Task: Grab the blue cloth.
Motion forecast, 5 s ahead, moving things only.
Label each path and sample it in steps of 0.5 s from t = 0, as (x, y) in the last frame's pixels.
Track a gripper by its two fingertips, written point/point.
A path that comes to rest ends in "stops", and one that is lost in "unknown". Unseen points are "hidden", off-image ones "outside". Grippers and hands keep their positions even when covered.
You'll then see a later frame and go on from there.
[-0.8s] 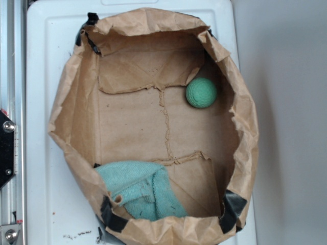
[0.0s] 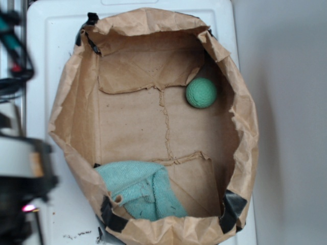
black robot gripper: outside outside (175, 178)/(139, 121) (135, 190)/(103, 139) (122, 208)/(101, 163) (116, 205)/(100, 161) (109, 203)/(95, 156) (109, 202)/(96, 156) (117, 203)/(104, 157) (123, 206)/(109, 164) (129, 201)/(118, 173)

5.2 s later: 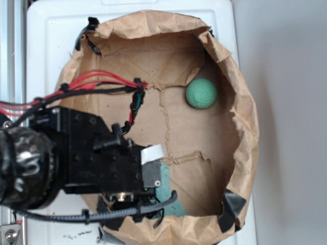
blue cloth: (142, 190) (143, 190) (148, 190) hidden (152, 151) (152, 151) (152, 151) (152, 152) (152, 152) (151, 152) (146, 154)
green ball: (201, 93) (202, 93) (207, 90) (212, 87) (199, 102) (206, 120) (202, 111) (204, 102) (204, 94) stops
brown paper bag: (156, 128) (158, 127) (171, 122) (183, 118) (161, 127) stops
black robot gripper: (131, 199)/(123, 176) (137, 193)/(133, 182) (153, 186)/(149, 176) (162, 173)/(156, 163) (157, 156)/(152, 146) (157, 156)/(151, 145) (156, 167)/(140, 141) (152, 184)/(122, 137) (157, 177)/(130, 143) (150, 163)/(143, 153) (147, 158)/(141, 149)

